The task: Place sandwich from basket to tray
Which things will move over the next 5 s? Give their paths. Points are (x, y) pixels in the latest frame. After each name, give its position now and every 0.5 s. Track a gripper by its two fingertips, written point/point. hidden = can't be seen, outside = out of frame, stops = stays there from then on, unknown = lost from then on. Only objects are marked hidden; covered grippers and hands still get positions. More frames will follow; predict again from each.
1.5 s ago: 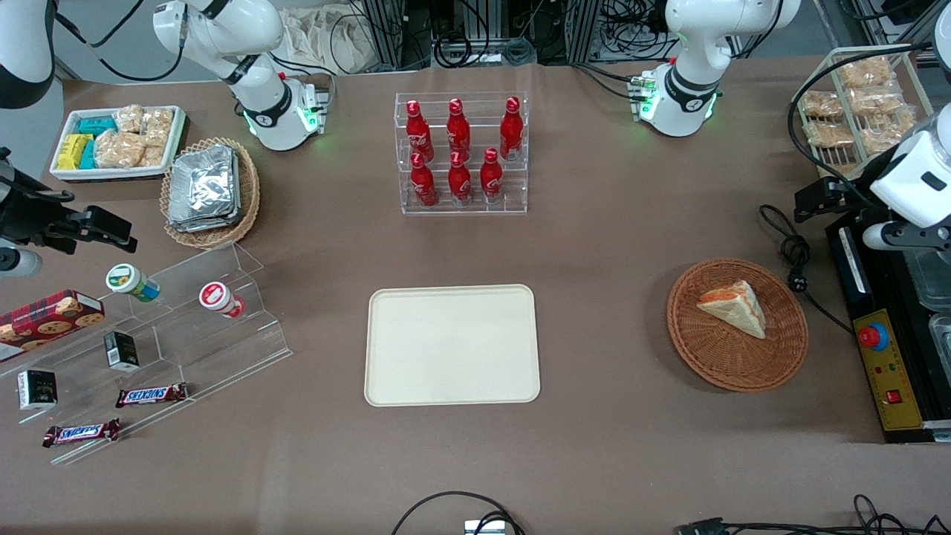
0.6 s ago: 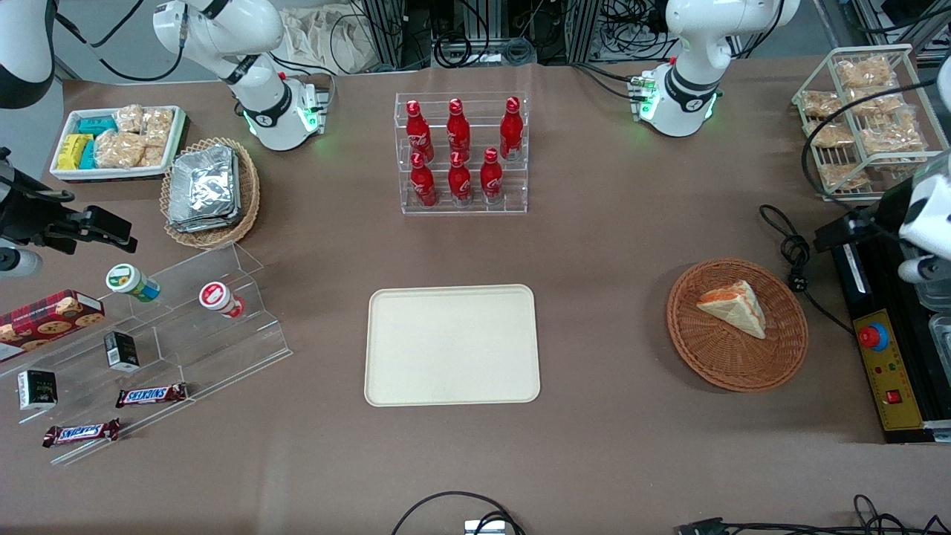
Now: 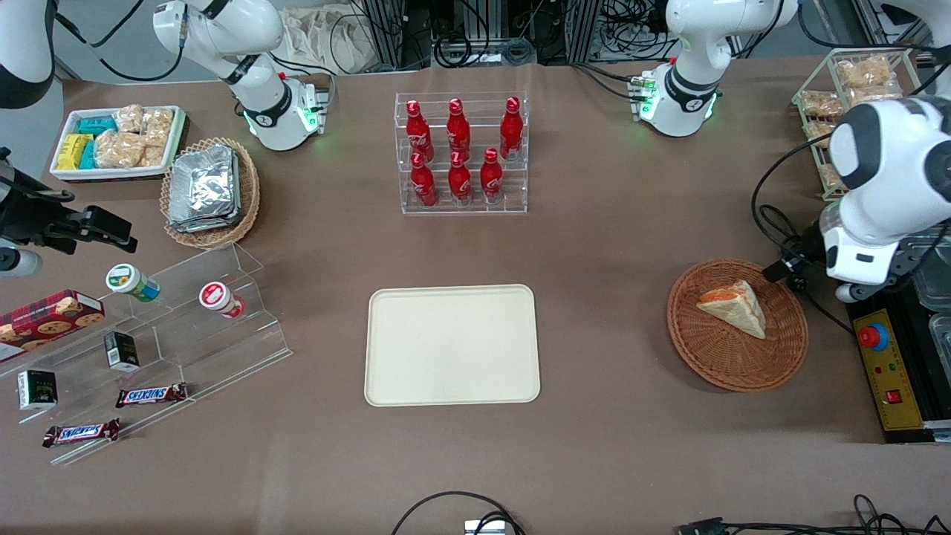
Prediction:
wrapped triangular sandwich: (736, 308) (736, 308) (736, 308) (736, 308) (741, 306) (735, 306) (710, 310) (686, 314) (655, 323) (616, 336) (577, 343)
gripper: (767, 276)/(804, 251) (752, 292)/(778, 262) (738, 308)/(757, 276) (728, 311)/(746, 281) (732, 307)/(740, 294) (743, 297)/(752, 288) (737, 285)/(748, 281) (697, 286)/(708, 285) (648, 299)/(658, 300) (611, 310)/(621, 310) (557, 312)/(566, 312)

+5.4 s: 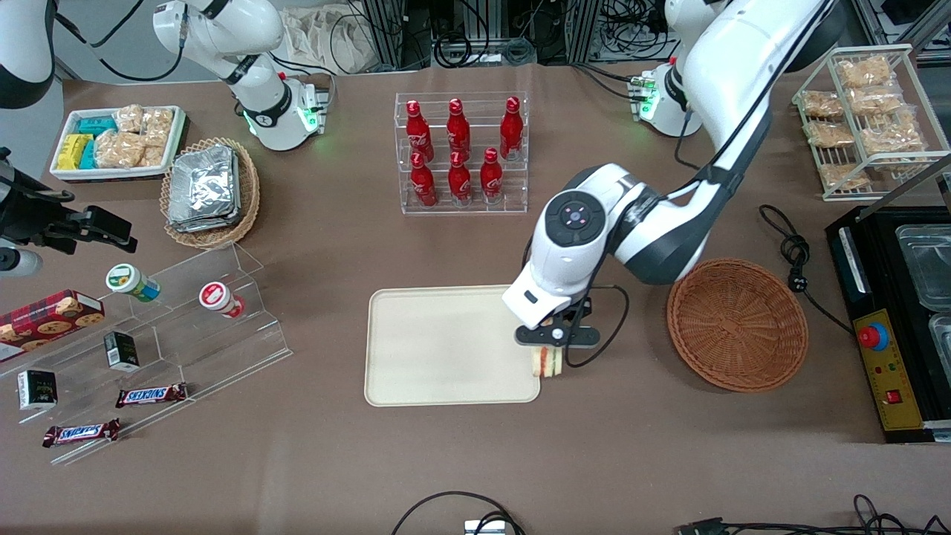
wrapped triangular sandwich: (548, 348) (522, 348) (505, 348) (503, 347) (502, 346) hidden (502, 346) stops
gripper: (541, 323)/(551, 323) (512, 329)/(520, 330) (501, 333)/(509, 334) (498, 334)/(511, 335) (477, 336)/(515, 336) (484, 359)/(527, 353) (539, 368)/(585, 352) (647, 369)/(693, 340) (717, 345)/(765, 315) (730, 332)/(782, 305) (783, 292)/(841, 272)

